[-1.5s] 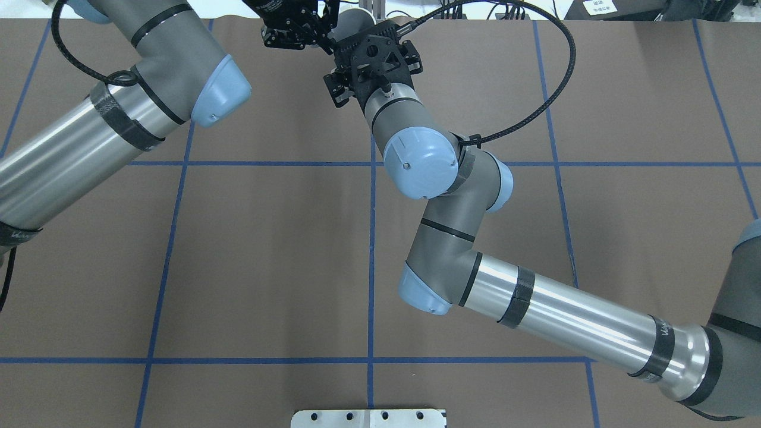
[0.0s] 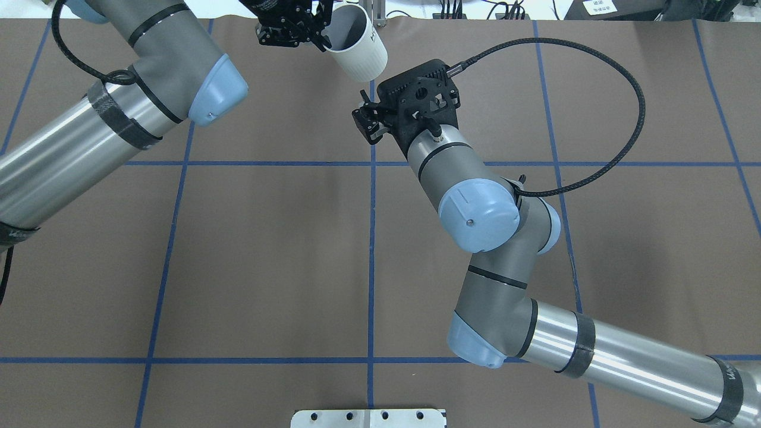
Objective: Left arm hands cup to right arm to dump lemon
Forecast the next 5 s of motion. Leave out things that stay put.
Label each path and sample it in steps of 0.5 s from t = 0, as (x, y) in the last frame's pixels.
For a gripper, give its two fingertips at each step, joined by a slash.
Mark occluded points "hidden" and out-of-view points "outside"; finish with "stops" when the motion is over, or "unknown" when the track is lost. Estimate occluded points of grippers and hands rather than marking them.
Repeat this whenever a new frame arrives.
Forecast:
white mug: (356, 42) (333, 34) (279, 42) (196, 86) (125, 141) (91, 175) (74, 196) stops
robot's left gripper: (325, 46)/(327, 45) (312, 38)/(314, 37) (252, 42)/(254, 41) (163, 84)/(165, 83) (89, 139)/(91, 139) (47, 178)/(50, 178) (40, 189)/(44, 189) (24, 181)/(51, 185) outside outside outside
robot's right gripper: (363, 94)/(412, 72) (378, 83)/(428, 62) (409, 75)/(459, 54) (455, 63)/(503, 46) (506, 47)/(553, 36) (569, 32)/(618, 28) (606, 31)/(657, 23) (624, 27)/(674, 20) (700, 39)/(751, 26) outside outside

